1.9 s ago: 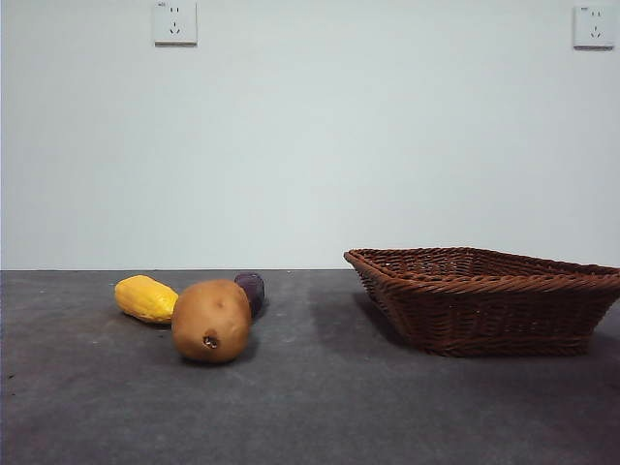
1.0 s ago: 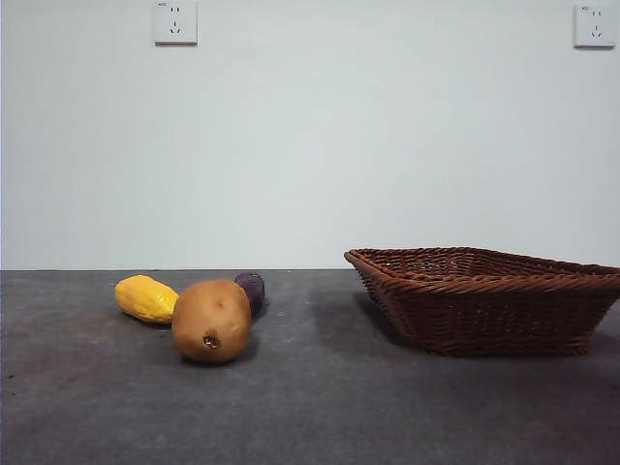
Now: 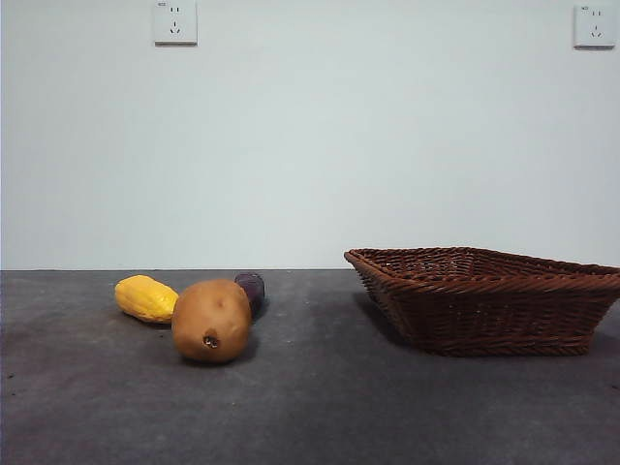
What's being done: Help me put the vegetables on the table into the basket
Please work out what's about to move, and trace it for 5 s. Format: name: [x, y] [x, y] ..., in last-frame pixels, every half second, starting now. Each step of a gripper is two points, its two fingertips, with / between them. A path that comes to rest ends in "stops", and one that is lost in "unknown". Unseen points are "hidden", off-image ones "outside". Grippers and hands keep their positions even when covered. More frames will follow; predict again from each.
yellow corn cob: [148, 299] [148, 299] [148, 299] [148, 299] [148, 299] [148, 299] [148, 299] [145, 300] [132, 301] [176, 236] [305, 123]
brown wicker basket: [486, 299] [486, 299] [486, 299] [486, 299] [486, 299] [490, 280] [507, 186] [494, 145] [482, 143] [485, 152] [491, 161]
left gripper: outside [0, 214]/[31, 186] [0, 244]/[49, 218] [0, 252]/[49, 226] [0, 254]/[49, 228] [0, 223]/[57, 196] [72, 200]/[130, 174] [76, 283]/[146, 260] [95, 300]/[146, 286] [154, 239]/[196, 234] [278, 125]/[326, 118]
right gripper: outside [612, 142]/[618, 180] [530, 189]/[610, 223] [507, 246]/[575, 265] [519, 274]/[559, 273] [525, 254]/[553, 243] [556, 152]/[576, 142] [541, 114]/[561, 103] [524, 113]/[545, 100] [522, 119]/[543, 102] [526, 123]/[547, 103]

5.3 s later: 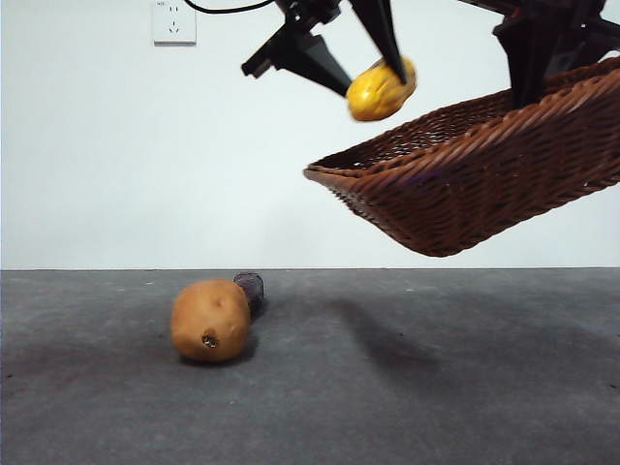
yellow corn cob: [381, 89] hidden [414, 182] [461, 187] [455, 182] [448, 180] [425, 176] [366, 167] [352, 172] [436, 196] [467, 200]
brown potato: [211, 321] [211, 321] [211, 321] [211, 321] [210, 321] [237, 267] [354, 54] [393, 90] [417, 154] [504, 180] [539, 184]
brown wicker basket: [481, 157] [455, 141] [513, 171] [549, 179] [544, 176] [539, 174] [521, 167] [474, 159] [465, 161] [530, 183] [552, 190]
left gripper: [352, 96]/[404, 82] [312, 133]/[400, 86] [186, 68]/[278, 36] [167, 250]/[268, 235] [162, 327]/[257, 319] [205, 280]/[276, 271] [333, 93]/[400, 38] [364, 108]/[459, 52] [346, 134]/[457, 86] [263, 158]/[352, 132] [197, 252]/[268, 235]
right gripper: [519, 118]/[541, 100] [493, 102]/[515, 86] [554, 131]/[575, 112] [603, 142]/[618, 124] [599, 139]/[618, 120] [593, 137]/[614, 118] [574, 131]/[595, 112] [515, 122]/[539, 103] [499, 124]/[523, 104] [572, 142]/[593, 120] [602, 143]/[618, 123]

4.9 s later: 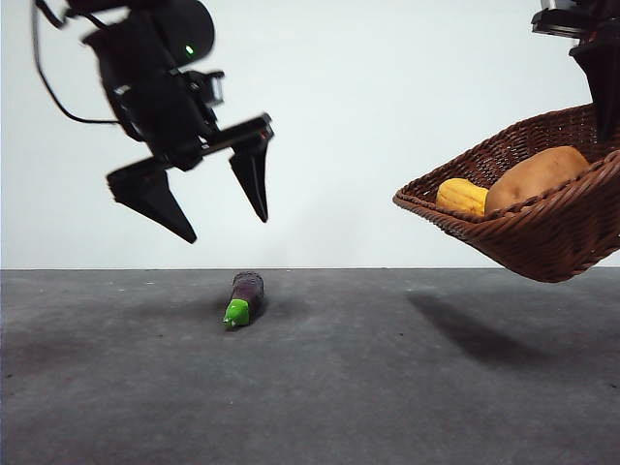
yellow corn cob: [467, 201] [467, 200] [467, 200] [450, 189] hidden hidden hidden [420, 216] [410, 262] [418, 270] [418, 270]
brown potato: [538, 184] [541, 185] [543, 186] [523, 177] [468, 172] hidden hidden [460, 216] [453, 269] [465, 278] [465, 278]
purple eggplant with green stem: [245, 297] [245, 297] [238, 294] [315, 158] [395, 69] hidden hidden [489, 201] [454, 253] hidden hidden
brown wicker basket: [552, 190] [552, 190] [552, 190] [538, 182] [502, 189] [472, 143] [471, 127] [489, 237] [483, 280] [490, 295] [490, 295]
left gripper: [193, 242]/[265, 222] [207, 277]/[273, 269] [222, 285]/[264, 285] [299, 149]/[336, 147] [378, 63]/[421, 59] [393, 53]/[448, 44] [366, 59]/[433, 5] outside outside outside outside
right gripper: [603, 143]/[618, 123] [601, 143]/[618, 123] [601, 143]/[618, 123] [584, 139]/[606, 119] [556, 158]/[578, 143] [538, 118]/[561, 107] [538, 100]/[562, 90] [533, 201]/[555, 190] [515, 255]/[542, 241] [534, 243]/[564, 240] [551, 70]/[611, 99]

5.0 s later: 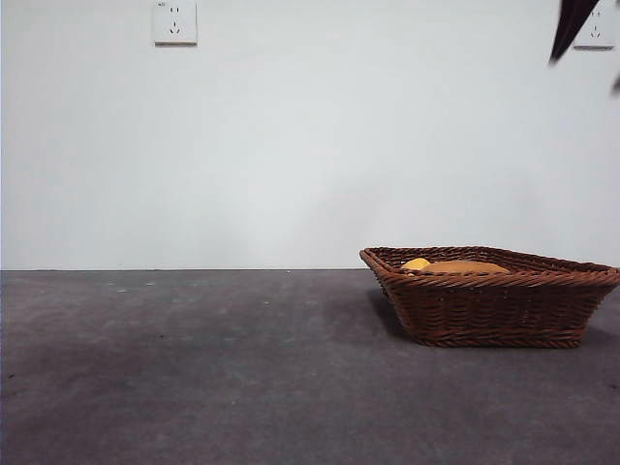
right gripper: [552, 63]/[613, 93] outside outside outside outside outside [574, 23]/[618, 44] [574, 23]/[618, 44] [573, 23]/[618, 44] outside outside

